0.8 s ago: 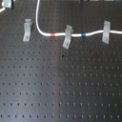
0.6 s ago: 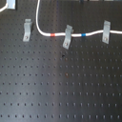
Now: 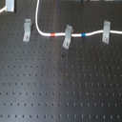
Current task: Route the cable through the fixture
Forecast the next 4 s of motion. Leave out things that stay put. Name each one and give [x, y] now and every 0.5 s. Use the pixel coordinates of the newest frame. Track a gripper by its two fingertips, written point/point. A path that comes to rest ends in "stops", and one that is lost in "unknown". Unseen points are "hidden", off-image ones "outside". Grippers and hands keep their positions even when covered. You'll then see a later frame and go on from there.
white cable with colored bands: [60, 34] [59, 35] [59, 37] [58, 39] [58, 41] [57, 41] [57, 41] [57, 40] [56, 39]
robot gripper: outside outside outside outside [26, 23]/[26, 19] [24, 22]/[24, 19] [21, 23]/[21, 20] [19, 28]/[19, 25] [15, 28]/[15, 25]

